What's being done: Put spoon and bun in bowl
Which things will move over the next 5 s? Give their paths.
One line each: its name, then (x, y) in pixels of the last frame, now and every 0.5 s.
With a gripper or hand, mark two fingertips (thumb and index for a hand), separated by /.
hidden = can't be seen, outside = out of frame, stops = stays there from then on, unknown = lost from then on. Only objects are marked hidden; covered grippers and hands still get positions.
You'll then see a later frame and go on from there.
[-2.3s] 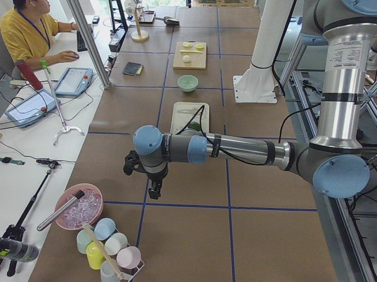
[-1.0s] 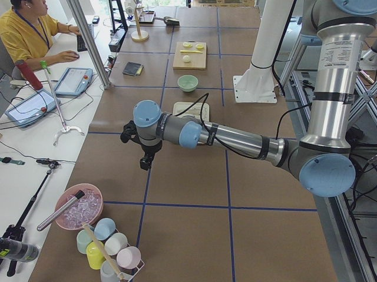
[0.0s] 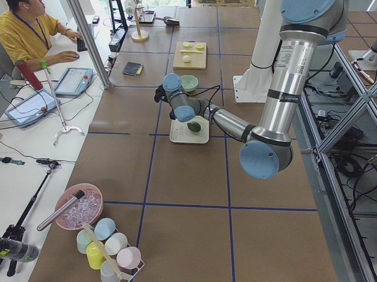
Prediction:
white spoon: hidden (187, 111) (187, 111) (187, 110) (188, 102) (189, 95) (187, 83) (185, 77) (183, 80) (181, 83) hidden
left gripper: (171, 119)/(174, 117) (176, 115)/(178, 113) (180, 114)/(181, 112) (183, 114)/(184, 111) (183, 105)/(184, 103) (184, 96)/(185, 94) (183, 85)/(184, 83) (180, 81)/(181, 79) (177, 87)/(178, 85) (175, 93)/(176, 91) (173, 99)/(175, 97)
right gripper: outside outside outside outside outside outside outside (189, 14)/(189, 11) (188, 20)/(188, 17) (187, 28)/(187, 26) (187, 43)/(187, 41)

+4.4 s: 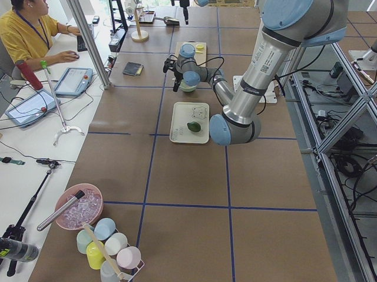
left gripper: (175, 92)/(176, 89) (174, 98)/(175, 95) (172, 104)/(174, 101) (172, 106)/(174, 104) (171, 107)/(173, 105) (172, 106)/(174, 103) (173, 104)/(175, 102) (173, 104)/(175, 101) (174, 104)/(175, 101) (170, 108)/(172, 105) (160, 120)/(164, 118)
right gripper: (187, 25)/(187, 22) (187, 40)/(187, 37) (187, 55)/(187, 52) (186, 59)/(187, 57) (186, 59)/(187, 57) (187, 61)/(188, 59) (188, 63)/(189, 61) (189, 67)/(190, 64) (190, 72)/(190, 70) (187, 66)/(188, 64) (183, 48)/(184, 45)
hand on the left: (74, 53)/(79, 56) (74, 53)/(79, 56) (74, 53)/(79, 56) (74, 53)/(79, 56) (74, 53)/(79, 56) (74, 53)/(79, 56) (74, 53)/(79, 56) (74, 53)/(79, 56) (74, 53)/(79, 56) (69, 49)/(74, 51) (58, 41)/(61, 40)

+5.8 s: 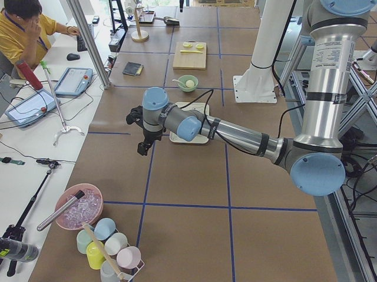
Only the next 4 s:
left gripper: (141, 155)/(145, 152) (148, 170)/(152, 167) (151, 180)/(154, 177) (151, 187)/(154, 184) stops
hand on the left: (38, 21)/(34, 18) (37, 24)/(33, 21) (31, 28)/(26, 24) (21, 33)/(17, 28) (16, 34)/(12, 29) (15, 33)/(10, 28) (19, 36)/(14, 32) (33, 48)/(33, 48) (45, 60)/(50, 62)
hand on the right: (75, 35)/(80, 33) (75, 35)/(80, 33) (71, 36)/(75, 36) (63, 39)/(68, 40) (58, 42)/(62, 43) (53, 45)/(57, 47) (49, 48)/(53, 51) (48, 52)/(51, 54) (46, 55)/(50, 58)

